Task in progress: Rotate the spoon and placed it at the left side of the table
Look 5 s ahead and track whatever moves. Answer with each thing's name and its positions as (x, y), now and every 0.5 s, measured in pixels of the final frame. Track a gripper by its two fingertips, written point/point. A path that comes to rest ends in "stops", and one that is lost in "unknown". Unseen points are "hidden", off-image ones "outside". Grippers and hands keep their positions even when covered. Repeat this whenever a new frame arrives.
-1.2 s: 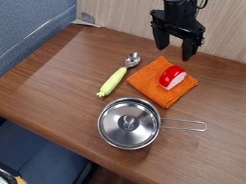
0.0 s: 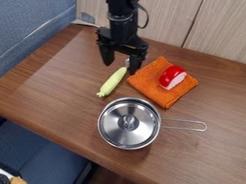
spoon with light green handle: (119, 75) (119, 75) (119, 75) (121, 74) (124, 71) (103, 50) (66, 53) (58, 73) (57, 84) (57, 85) (56, 86)
black robot gripper: (108, 65)/(133, 74) (100, 75)/(124, 84) (101, 84)/(118, 91) (107, 84)/(119, 89) (111, 82)/(123, 87) (93, 67)/(109, 68) (66, 71)/(83, 67) (60, 90)/(75, 85) (61, 100)/(74, 94) (62, 89)/(82, 82) (64, 78)/(90, 69)

